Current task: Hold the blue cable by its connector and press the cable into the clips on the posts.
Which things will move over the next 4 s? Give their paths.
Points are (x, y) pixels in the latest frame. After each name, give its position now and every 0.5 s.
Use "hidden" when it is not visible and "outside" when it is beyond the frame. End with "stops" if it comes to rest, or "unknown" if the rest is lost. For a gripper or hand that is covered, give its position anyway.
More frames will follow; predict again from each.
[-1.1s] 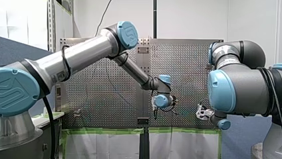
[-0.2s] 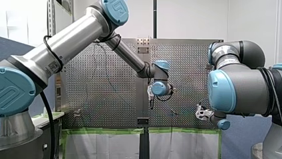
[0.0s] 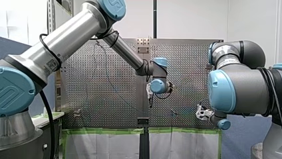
robot's left gripper: (170, 87) (167, 81) (164, 72) (160, 64) (157, 70) (154, 77) stops
robot's right gripper: (198, 108) (199, 107) (200, 102) (200, 93) (199, 84) stops

